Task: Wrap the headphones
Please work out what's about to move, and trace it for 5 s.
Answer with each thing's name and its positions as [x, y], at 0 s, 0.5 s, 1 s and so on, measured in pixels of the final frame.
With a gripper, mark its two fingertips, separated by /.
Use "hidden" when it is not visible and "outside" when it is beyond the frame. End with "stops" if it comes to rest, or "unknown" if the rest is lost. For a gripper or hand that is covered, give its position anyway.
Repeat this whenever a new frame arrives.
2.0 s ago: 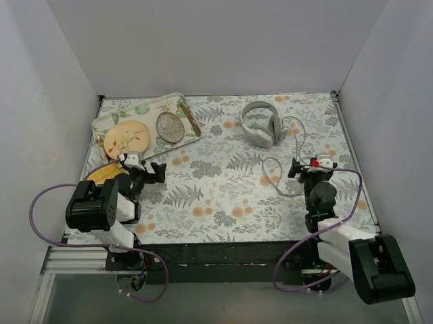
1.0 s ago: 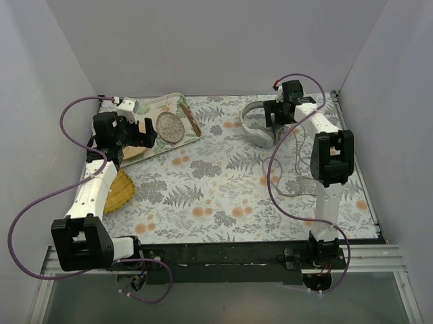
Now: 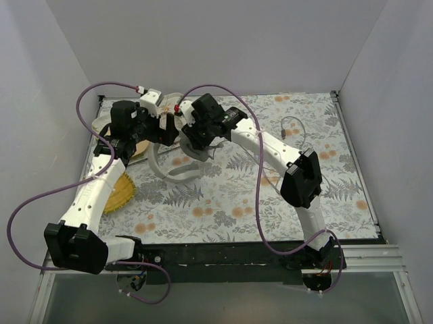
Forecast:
white wired headphones: [179, 156] [183, 155] [184, 156] [183, 158] [178, 150] [173, 138] [175, 141] [180, 151] [188, 156] [188, 132] [178, 94]
robot's left gripper: [157, 124]/[178, 132] [155, 140]/[169, 145] [160, 149]/[162, 150] [165, 152]/[167, 153] [154, 138]/[157, 139] [153, 132]/[156, 133] [154, 132]/[156, 132] [155, 141]/[158, 141] [171, 146]/[173, 146] [169, 123]/[171, 123] [146, 72]/[149, 72]
robot's right gripper: [196, 146]/[200, 140] [200, 147]/[206, 142] [201, 147]/[206, 141] [192, 140]/[205, 121] [234, 150]/[246, 131] [235, 158]/[247, 142] [229, 144]/[229, 144] [215, 104]/[215, 104] [201, 105]/[201, 105] [209, 115]/[209, 115] [198, 138]/[204, 130]

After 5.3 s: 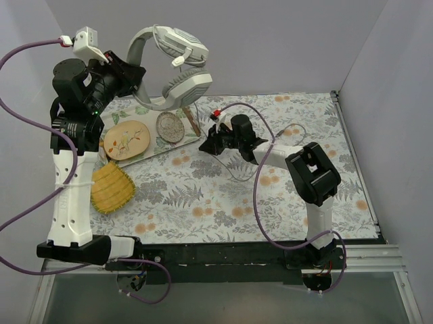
white wired headphones: [170, 68] [135, 68] [122, 77] [150, 112] [173, 131] [181, 121] [190, 112] [192, 94] [186, 77] [184, 69] [153, 45]
robot's left gripper: [140, 69]/[143, 68] [99, 78]/[101, 76] [84, 81]/[86, 80] [111, 108]/[114, 109] [152, 118]/[155, 120] [174, 128]/[176, 131] [176, 99]/[178, 101] [163, 72]/[166, 72] [153, 62]/[156, 62] [151, 59]/[154, 59] [126, 48]/[129, 47]
robot's right gripper: [199, 148]/[199, 148] [184, 199]/[184, 199] [194, 197]/[194, 197] [202, 142]/[202, 142] [232, 79]/[232, 79] [243, 83]/[243, 83] [217, 130]/[221, 126] [210, 151]/[216, 141] [215, 171]/[222, 157] [209, 156]/[217, 144] [206, 167]/[206, 167]

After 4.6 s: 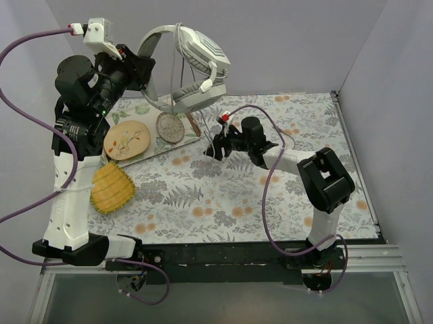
white wired headphones: [183, 68] [142, 37] [130, 60] [131, 89] [141, 116] [177, 140] [188, 160] [196, 122] [191, 71] [183, 44] [167, 42]
robot's left gripper: [150, 58]/[153, 58] [106, 43]/[109, 41] [63, 64]/[66, 63] [69, 79]/[72, 79] [107, 97]/[110, 98] [157, 116]/[159, 118] [176, 131]/[177, 134] [185, 90]/[186, 92] [164, 39]/[167, 40] [146, 27]/[149, 27] [137, 31]/[140, 30]
robot's right gripper: [204, 152]/[209, 145] [202, 184]/[202, 184] [201, 213]/[201, 213] [215, 172]/[215, 172] [250, 85]/[250, 85] [301, 48]/[301, 48] [307, 61]/[307, 61] [264, 96]/[264, 96] [201, 130]/[203, 126] [202, 149]/[207, 143] [204, 161]/[204, 161]

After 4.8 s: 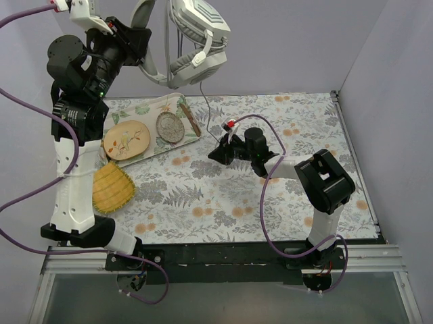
white wired headphones: [181, 39] [148, 47] [140, 69] [172, 115] [192, 140] [202, 153] [205, 133] [205, 106] [205, 92] [205, 85] [205, 82]
robot's left gripper: [146, 29]/[149, 29] [110, 35]/[112, 33] [97, 74]/[100, 72] [136, 99]/[139, 100] [176, 123]/[178, 125] [184, 126]/[187, 128] [187, 105]/[190, 107] [178, 81]/[182, 82] [175, 71]/[178, 72] [171, 66]/[174, 67] [171, 64]/[175, 65]
robot's right gripper: [208, 155]/[208, 155] [188, 179]/[188, 179] [181, 199]/[181, 199] [209, 134]/[209, 134] [255, 94]/[255, 94] [248, 99]/[249, 99] [218, 134]/[222, 128] [207, 156]/[210, 149] [208, 162]/[212, 156] [234, 151]/[247, 142] [214, 162]/[228, 152]

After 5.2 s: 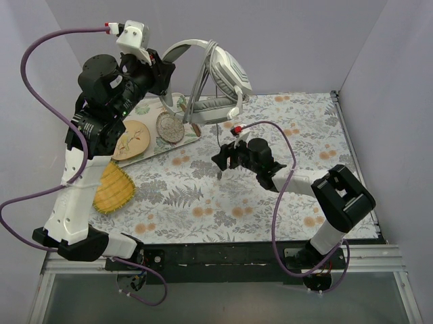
white wired headphones: [205, 82] [188, 64] [178, 76] [177, 118] [197, 136] [205, 145] [208, 163] [202, 144] [200, 146] [202, 154] [207, 149]
robot's left gripper: [171, 63]/[174, 64] [160, 63]/[163, 63] [140, 73]/[143, 73] [143, 100]/[146, 100] [169, 113]/[172, 115] [184, 126]/[187, 128] [192, 143]/[195, 145] [177, 136]/[180, 136] [176, 152]/[178, 151] [180, 164]/[182, 163] [182, 156]/[185, 155]
robot's right gripper: [212, 157]/[224, 150] [200, 163]/[200, 163] [170, 198]/[170, 198] [193, 169]/[193, 169] [227, 114]/[227, 114] [227, 119]/[227, 119] [227, 136]/[229, 134] [215, 147]/[216, 147] [212, 158]/[213, 158] [215, 166]/[216, 167] [225, 176]/[228, 178]

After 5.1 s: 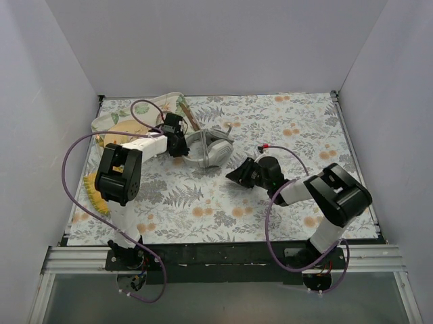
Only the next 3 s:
white wired headphones: [208, 148] [215, 146] stops
robot's left gripper: [184, 155]/[187, 154] [195, 148]/[199, 148] [183, 147]/[200, 146] [156, 128]/[181, 134] [128, 168]/[155, 175] [123, 179]/[149, 184] [123, 179]/[149, 185]
robot's right gripper: [227, 175]/[230, 177] [245, 160]/[250, 161] [251, 158]/[257, 159] [264, 153]/[273, 153] [271, 159]/[291, 158] [275, 168]/[297, 168] [274, 171]/[296, 171]

